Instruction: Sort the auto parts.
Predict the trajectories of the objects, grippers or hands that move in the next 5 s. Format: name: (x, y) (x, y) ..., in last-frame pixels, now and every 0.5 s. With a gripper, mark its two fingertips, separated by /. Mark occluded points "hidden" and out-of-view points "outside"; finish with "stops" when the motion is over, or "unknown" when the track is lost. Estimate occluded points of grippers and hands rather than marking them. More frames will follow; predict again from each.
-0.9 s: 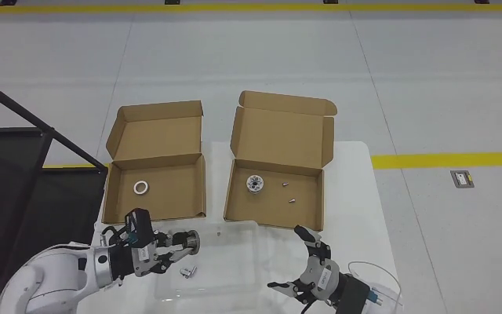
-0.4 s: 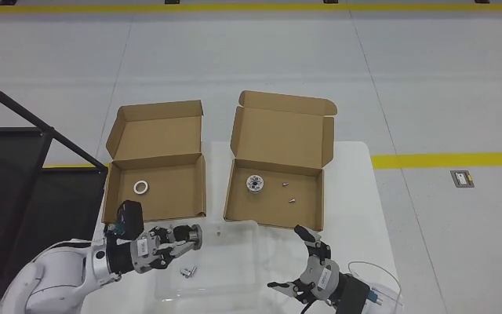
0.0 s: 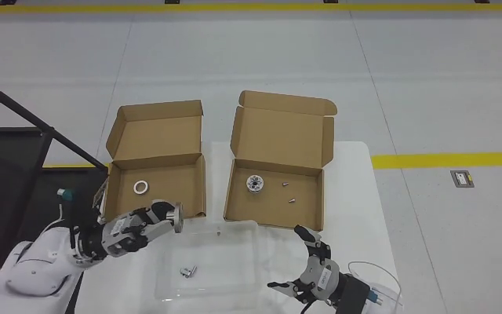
round metal flanged hub: (173, 217) (152, 187) (152, 179) (151, 178) (160, 182) (163, 185) stops
robot's left gripper: (176, 214)/(174, 222) (153, 184)/(155, 189) (150, 174)/(155, 176) (146, 177)/(151, 179) (161, 179)/(165, 181) (150, 172)/(178, 186) (165, 180)/(185, 221) (181, 217)/(185, 271) (193, 231)/(185, 285) (192, 251)/(184, 279) (192, 261)/(183, 285)

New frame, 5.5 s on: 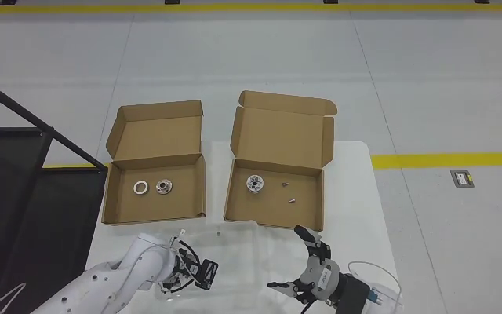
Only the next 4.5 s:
small silver metal fitting: hidden hidden hidden hidden (191, 219) (178, 205) (166, 191) hidden hidden hidden
robot's left gripper: (192, 255)/(175, 292) (191, 259)/(180, 283) (190, 268)/(189, 270) (200, 251)/(199, 252) (189, 227)/(190, 229) (190, 220)/(190, 222) (166, 198)/(167, 200) (173, 186)/(173, 188) (184, 184)/(185, 185) (177, 170)/(194, 194)

